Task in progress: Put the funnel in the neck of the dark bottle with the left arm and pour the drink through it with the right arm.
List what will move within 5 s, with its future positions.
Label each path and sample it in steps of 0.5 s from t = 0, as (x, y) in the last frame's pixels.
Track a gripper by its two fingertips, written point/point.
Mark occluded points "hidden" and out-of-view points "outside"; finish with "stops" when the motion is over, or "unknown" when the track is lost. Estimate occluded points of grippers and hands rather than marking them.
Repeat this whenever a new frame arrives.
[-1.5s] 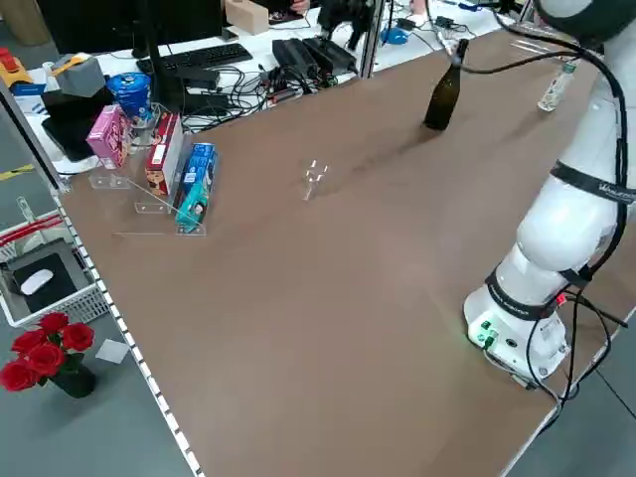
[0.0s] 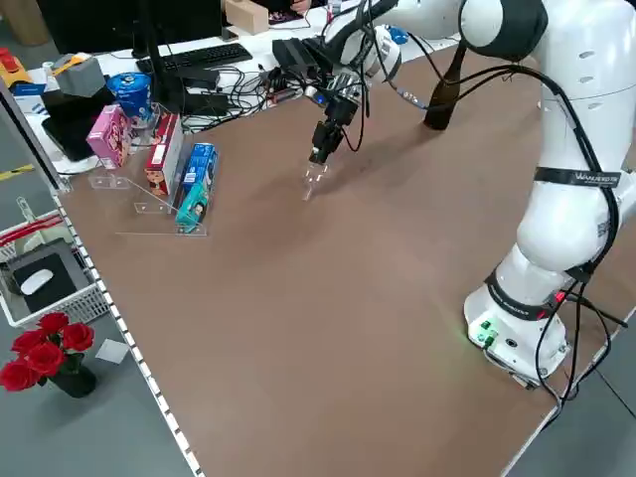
clear funnel: (315, 178) (321, 154) (335, 119) (386, 41) (422, 20) (454, 12) (473, 10) (472, 17) (472, 19) stops
left gripper: (312, 161)/(320, 164) (316, 136)/(323, 139) (329, 102)/(334, 104) (374, 30)/(379, 31) outside outside outside (463, 13)/(468, 15) (463, 15)/(468, 17) (464, 18)/(469, 20) (464, 21)/(469, 23)

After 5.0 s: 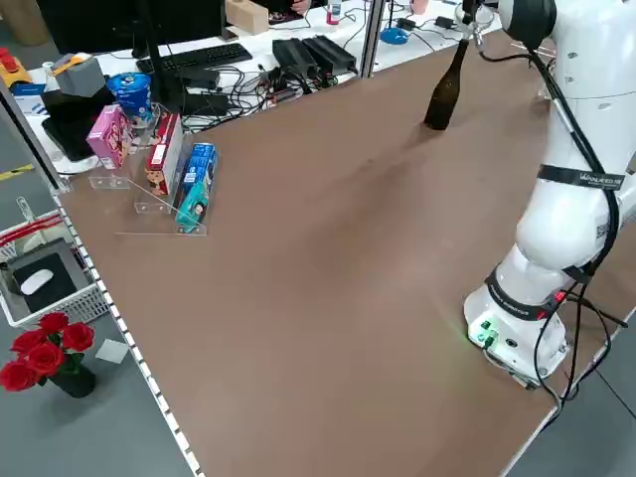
left gripper: (464, 21)/(469, 23) (457, 17)/(462, 19) (433, 18)/(439, 20) outside outside outside outside outside outside outside outside

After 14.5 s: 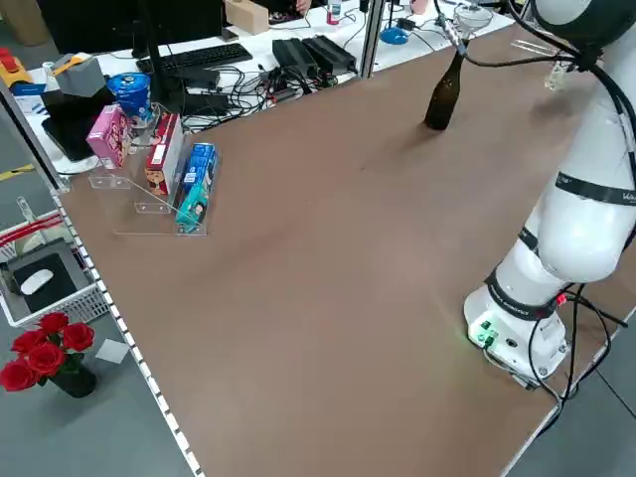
clear plastic drink bottle: (562, 67) (562, 72) (561, 77) (560, 80) stops
right gripper: (554, 63)/(568, 72) (552, 68)/(567, 77) (551, 73)/(565, 81) (550, 76)/(564, 85) (548, 78)/(563, 87) (547, 81)/(561, 88) (545, 81)/(564, 90) (546, 79)/(568, 90) (553, 76)/(573, 87) outside outside

